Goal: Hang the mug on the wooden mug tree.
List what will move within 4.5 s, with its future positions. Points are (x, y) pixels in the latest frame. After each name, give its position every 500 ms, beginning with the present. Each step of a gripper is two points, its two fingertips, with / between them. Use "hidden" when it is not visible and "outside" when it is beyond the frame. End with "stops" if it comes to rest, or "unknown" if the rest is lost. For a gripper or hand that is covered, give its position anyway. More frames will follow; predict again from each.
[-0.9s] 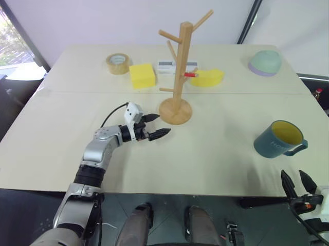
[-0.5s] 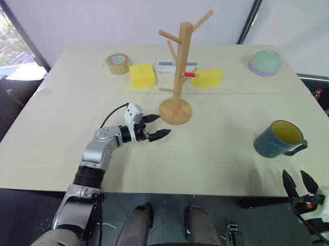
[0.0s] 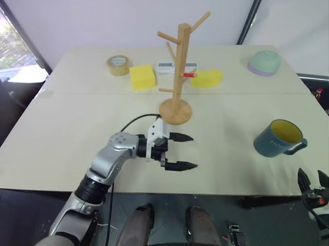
blue mug with yellow interior: (279, 139) (279, 139) (278, 137) (275, 139) (222, 99) (194, 93) (184, 93) (174, 92) stops
left gripper: (194, 139)/(198, 166) (196, 139)/(202, 165) (195, 137)/(201, 163) (193, 135)/(199, 161) (158, 105)/(169, 125) (143, 95)/(156, 113) (142, 96)/(156, 114) (142, 95)/(156, 113) (134, 98)/(149, 113) (113, 110)/(131, 117)
right gripper: (300, 168)/(318, 170) (287, 151)/(303, 152) (288, 147)/(297, 146) (287, 148)/(291, 147) (238, 86)/(239, 81) (203, 77)/(205, 73) (192, 77)/(193, 73) (184, 82)/(189, 71) (196, 87)/(206, 76) (221, 110)/(234, 103)

